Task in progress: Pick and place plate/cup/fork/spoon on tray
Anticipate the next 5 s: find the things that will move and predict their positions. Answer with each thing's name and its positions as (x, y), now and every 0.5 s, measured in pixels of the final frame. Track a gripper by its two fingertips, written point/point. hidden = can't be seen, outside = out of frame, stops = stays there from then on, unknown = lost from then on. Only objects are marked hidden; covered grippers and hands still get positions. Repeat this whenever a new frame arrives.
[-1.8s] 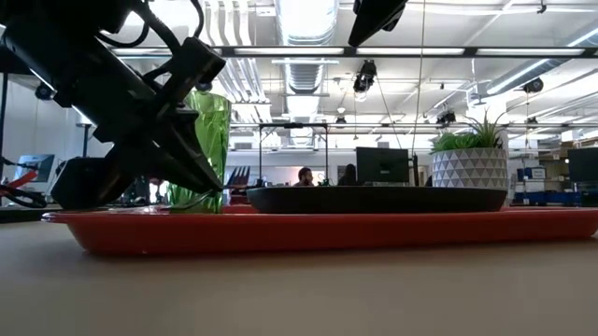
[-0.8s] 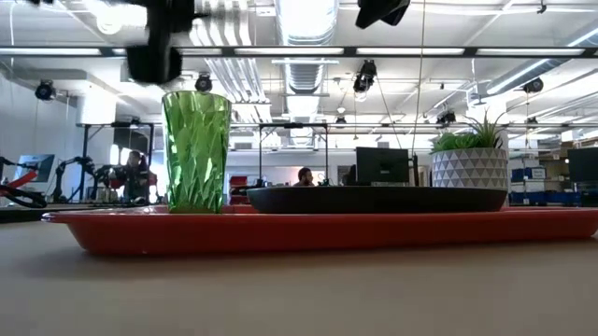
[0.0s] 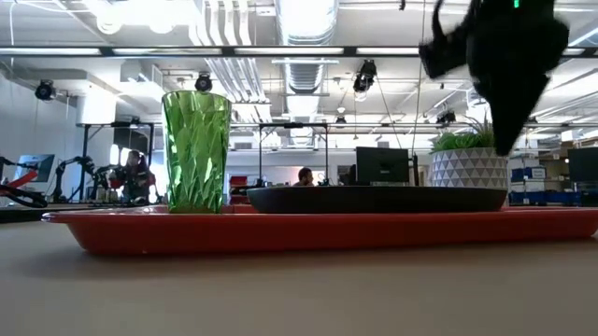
red tray: (325, 230) (325, 230) (325, 230) (325, 230) (325, 230) (323, 231) (314, 236) (303, 241) (303, 243) stops
green translucent cup: (196, 152) (196, 152) (196, 152) (196, 152) (196, 152) (197, 152) (192, 149) (184, 146) (182, 146) (179, 145) (177, 145)
black plate: (377, 200) (377, 200) (377, 200) (377, 200) (377, 200) (381, 200) (387, 199) (395, 199) (400, 198) (405, 198) (409, 198)
robot's right gripper: (500, 158)/(500, 158) (486, 177)/(486, 177) (472, 146)/(472, 146) (372, 141)/(372, 141) (316, 168)/(317, 168) (333, 208)/(333, 208) (333, 209)/(334, 209) (323, 214)/(323, 214) (321, 200)/(321, 200) (304, 171)/(304, 171) (281, 175)/(281, 175)

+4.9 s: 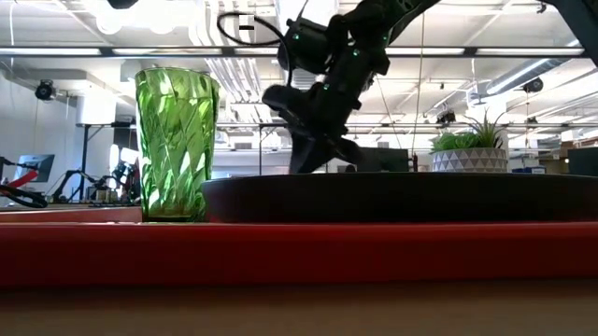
red tray: (301, 246) (301, 246) (302, 243) (304, 238) (306, 233) stops
green translucent cup: (177, 145) (177, 145) (182, 146) (190, 149) (199, 152) stops
black plate: (409, 198) (409, 198) (401, 198) (387, 198) (373, 199) (370, 199) (369, 199) (361, 199) (353, 200) stops
robot's left gripper: outside outside outside outside outside outside outside outside outside (157, 29)/(157, 21) (180, 59)/(182, 49)
robot's right gripper: (287, 177)/(287, 177) (275, 203)/(275, 203) (268, 208)/(268, 208) (276, 207)/(277, 207) (272, 182)/(272, 182) (278, 141)/(278, 141) (268, 168)/(268, 168) (234, 204)/(234, 204) (214, 186)/(215, 187) (203, 62)/(203, 62) outside

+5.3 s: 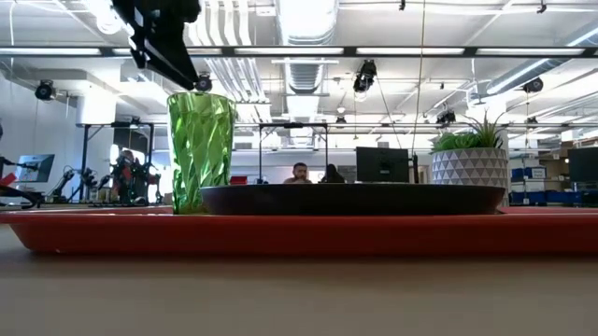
green translucent cup: (201, 153) (201, 153) (201, 153) (206, 154) (227, 153) (243, 151) (230, 155) stops
robot's left gripper: (190, 71)/(193, 63) (204, 83)/(206, 77) (200, 106)/(203, 102) (204, 123)/(206, 121) (236, 111)/(236, 111) (251, 119)/(251, 119) (238, 117)/(238, 117) (232, 118)/(232, 118) (232, 119)/(233, 117) (233, 107)/(235, 103) (229, 92)/(231, 88)

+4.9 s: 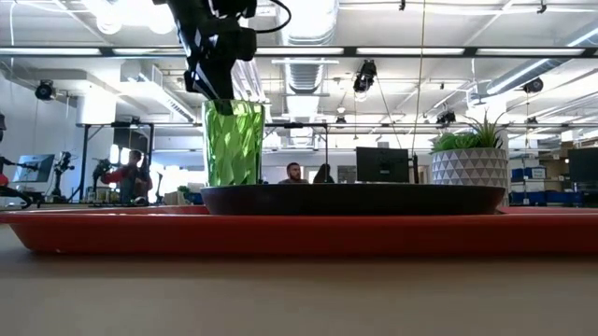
robot's left gripper: (230, 93)/(232, 89) (222, 77)/(223, 72) (193, 57)/(194, 52) (176, 25)/(176, 21) (171, 17)/(171, 13) (177, 26)/(177, 22) (177, 25)/(177, 22) (172, 22)/(172, 18) (148, 7)/(147, 2) (145, 4)/outside (155, 15)/(155, 11)
robot's right gripper: outside outside outside (317, 105)/(317, 105) (345, 227)/(346, 227) (382, 186)/(382, 186) (432, 191)/(432, 191) (241, 119)/(241, 119) (218, 111)/(218, 112) (347, 207)/(347, 207) (440, 208)/(440, 208)

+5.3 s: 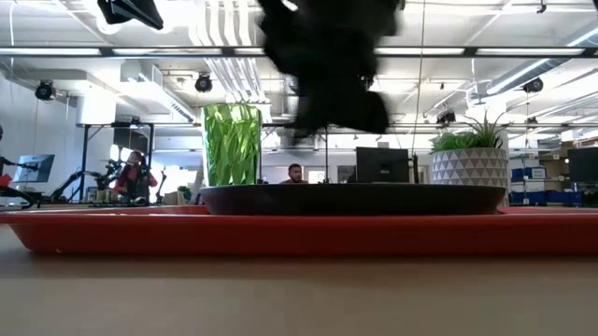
black plate: (353, 200) (353, 200) (353, 200) (369, 200) stops
robot's left gripper: (152, 13)/(152, 9) outside outside outside (134, 4)/(134, 0) (136, 5)/(136, 2) (138, 7)/(138, 3) (93, 51)/(93, 51) (131, 83)/(131, 83) (184, 138)/(184, 138) (201, 163)/(201, 163)
robot's right gripper: (297, 153)/(297, 153) (204, 153)/(204, 154) (352, 199)/(352, 199) (418, 236)/(418, 236) (398, 193)/(398, 193) (450, 165)/(450, 165) (589, 189)/(589, 189) (504, 113)/(504, 113) (469, 70)/(469, 71) stops

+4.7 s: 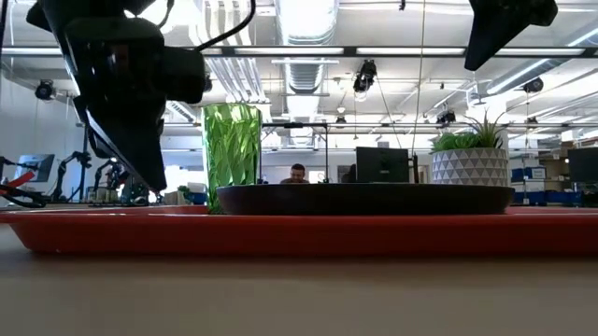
robot's left gripper: (177, 158)/(177, 158) (208, 180)/(208, 180) (196, 192)/(196, 192) (179, 199)/(179, 199) (205, 176)/(205, 176) outside outside outside outside (84, 53)/(84, 53) (36, 112)/(36, 112)
robot's right gripper: (469, 72)/(469, 72) (470, 72)/(470, 72) (469, 72)/(469, 72) (470, 72)/(470, 72) (470, 72)/(470, 72) (431, 39)/(431, 39) outside outside outside (536, 54)/(536, 55) (582, 130)/(582, 131)

